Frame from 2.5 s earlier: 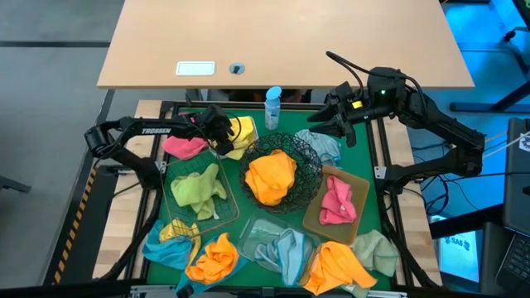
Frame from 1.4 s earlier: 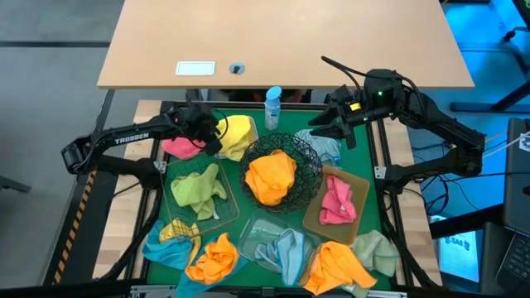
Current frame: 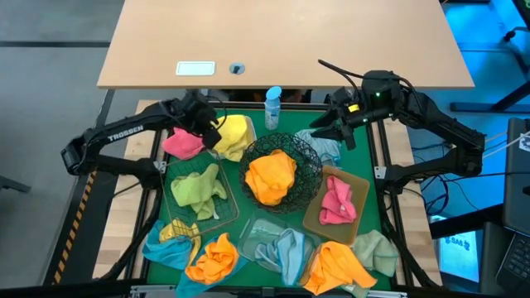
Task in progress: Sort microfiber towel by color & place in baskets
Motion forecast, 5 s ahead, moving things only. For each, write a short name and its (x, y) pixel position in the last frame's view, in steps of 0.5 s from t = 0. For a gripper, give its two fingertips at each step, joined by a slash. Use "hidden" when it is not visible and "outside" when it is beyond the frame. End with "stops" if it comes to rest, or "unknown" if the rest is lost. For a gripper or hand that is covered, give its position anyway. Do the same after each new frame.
robot's left gripper: (217, 129)/(222, 136) (218, 117)/(222, 125) (217, 133)/(220, 139) (229, 138)/(231, 143) (229, 141)/(232, 146) (231, 127)/(234, 133) (214, 123)/(217, 128) (193, 120)/(197, 124) (192, 125)/(196, 129) (194, 125)/(199, 128) (196, 128)/(197, 129)

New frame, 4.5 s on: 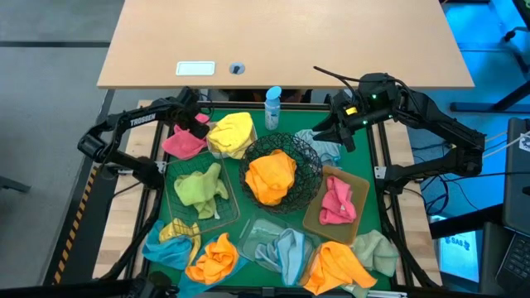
pink towel: (185, 139) (185, 138) (188, 128) (196, 104) (212, 99) (237, 122) (250, 142) (269, 168) (293, 197) (317, 227) (335, 220)
robot's left gripper: (194, 125)/(199, 128) (196, 128)/(197, 129) (193, 118)/(193, 118) (194, 86)/(194, 86) (211, 83)/(211, 83) (229, 106)/(229, 106) (246, 128)/(246, 128) (254, 140)/(254, 140) (252, 155)/(252, 159) (232, 190)/(230, 196) (222, 214)/(222, 219)
robot's right gripper: (314, 138)/(313, 130) (314, 138)/(313, 130) (314, 138)/(313, 130) (312, 137)/(312, 129) (297, 126)/(298, 117) (268, 111)/(269, 99) (252, 133)/(251, 120) (251, 145)/(251, 136) (262, 183)/(261, 182) (311, 229)/(311, 228) (344, 201)/(344, 201)

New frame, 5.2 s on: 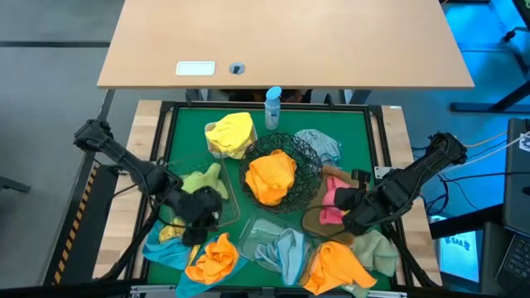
robot's left gripper: (218, 226)/(217, 231) (196, 247)/(197, 252) (203, 259)/(204, 264) (207, 266)/(208, 271) (207, 265)/(208, 270) (208, 275)/(209, 280) (207, 276)/(209, 279) (205, 273)/(209, 276) (200, 276)/(210, 279) (206, 274)/(215, 278) (216, 262)/(225, 265)
robot's right gripper: (343, 201)/(343, 200) (340, 204)/(341, 204) (339, 206)/(339, 205) (339, 212)/(340, 200) (338, 214)/(340, 198) (340, 216)/(342, 201) stops

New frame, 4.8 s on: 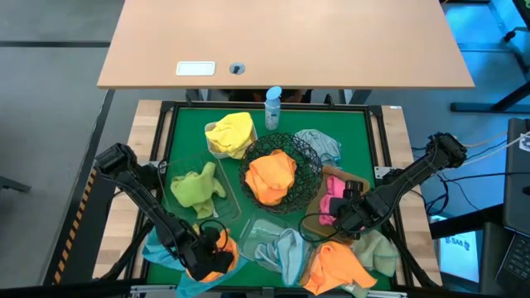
orange towel: (214, 257) (214, 256) (215, 257) (222, 249) (242, 204) (266, 158) (280, 155) (283, 163) (289, 167) (297, 173) (300, 175)
robot's left gripper: (214, 265)/(223, 269) (218, 263)/(222, 264) (219, 265)/(219, 265) (219, 259)/(219, 259) (238, 216)/(238, 216) (265, 166)/(265, 166) (280, 166)/(280, 167) (281, 170)/(282, 173) (277, 171)/(279, 181) (269, 187)/(270, 197) (260, 212)/(259, 222)
robot's right gripper: (341, 217)/(343, 202) (341, 217)/(343, 202) (347, 213)/(348, 197) (344, 215)/(344, 198) (340, 214)/(340, 197) (342, 238)/(340, 220) (341, 247)/(339, 230) (346, 262)/(344, 244) (345, 268)/(343, 250) (334, 260)/(333, 243) (330, 259)/(330, 242)

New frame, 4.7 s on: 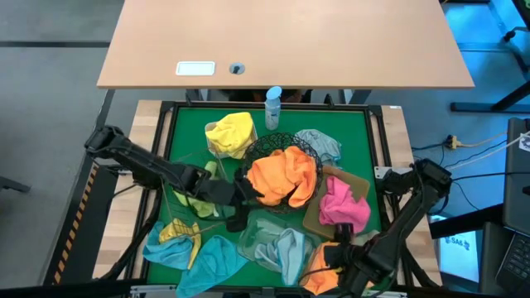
orange towel: (335, 268) (335, 270) (335, 271) (330, 258) (314, 215) (295, 165) (286, 171) (283, 188) stops
robot's left gripper: (265, 198)/(265, 207) (258, 217)/(256, 227) (254, 224)/(252, 234) (254, 224)/(252, 234) (254, 223)/(253, 234) (255, 220)/(254, 231) (255, 220)/(254, 230) (255, 220)/(254, 230) (255, 220)/(254, 230) (256, 218)/(254, 228) (256, 214)/(256, 224)
robot's right gripper: (332, 258)/(331, 241) (331, 259)/(330, 244) (337, 257)/(337, 256) (335, 248)/(335, 248) (320, 200)/(320, 200) (306, 131)/(306, 131) (287, 171)/(287, 171) (290, 184)/(290, 183) (292, 181)/(293, 170) (308, 143)/(309, 132) (331, 133)/(336, 127)

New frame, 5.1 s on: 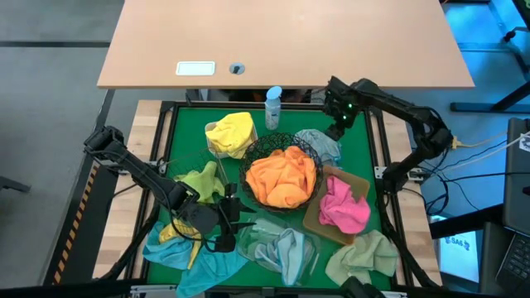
light blue towel: (318, 149) (318, 149) (318, 149) (318, 149) (318, 149) (318, 148) (319, 140) (321, 136) (323, 156) (316, 202) (307, 241)
robot's right gripper: (333, 138)/(338, 132) (329, 147)/(334, 141) (319, 144)/(324, 138) (316, 148)/(320, 142) (318, 147)/(323, 141) (320, 144)/(320, 144) (324, 132)/(324, 132) (333, 103)/(333, 103) (336, 131)/(336, 130) (315, 207)/(315, 207) (310, 230)/(310, 230)

